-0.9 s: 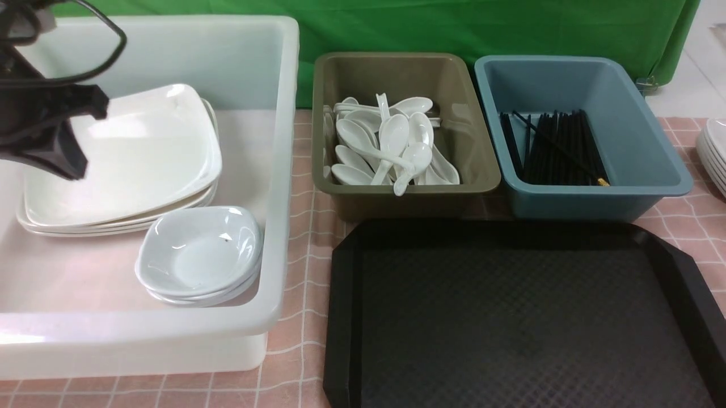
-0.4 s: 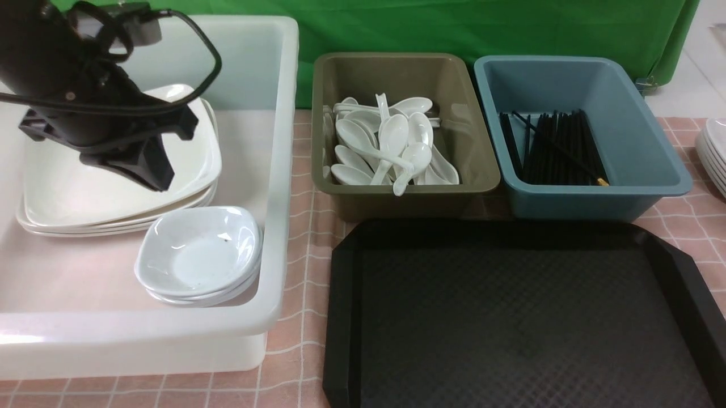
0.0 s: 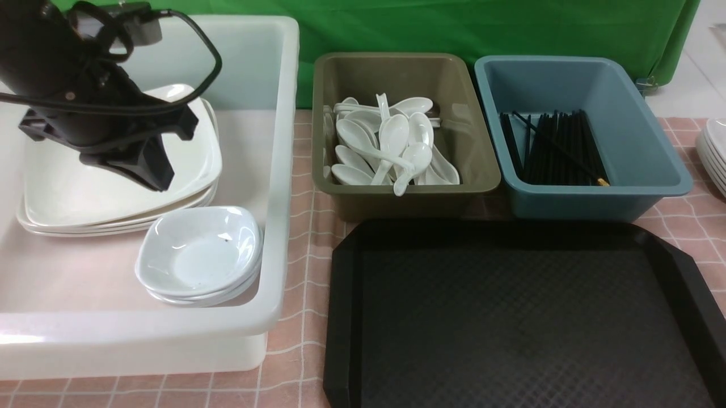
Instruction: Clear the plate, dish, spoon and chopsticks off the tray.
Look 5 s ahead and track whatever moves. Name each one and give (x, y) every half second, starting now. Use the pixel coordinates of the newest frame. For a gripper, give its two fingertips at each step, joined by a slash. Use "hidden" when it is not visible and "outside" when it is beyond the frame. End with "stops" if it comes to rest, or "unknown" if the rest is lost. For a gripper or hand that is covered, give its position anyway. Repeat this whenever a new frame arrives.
robot's left gripper: (165, 178)/(165, 178) (169, 178)/(170, 178) (169, 177)/(170, 177) (175, 187)/(175, 187) (243, 213)/(244, 213) (249, 288)/(250, 288) (169, 290)/(170, 290) (102, 309)/(103, 309) outside stops

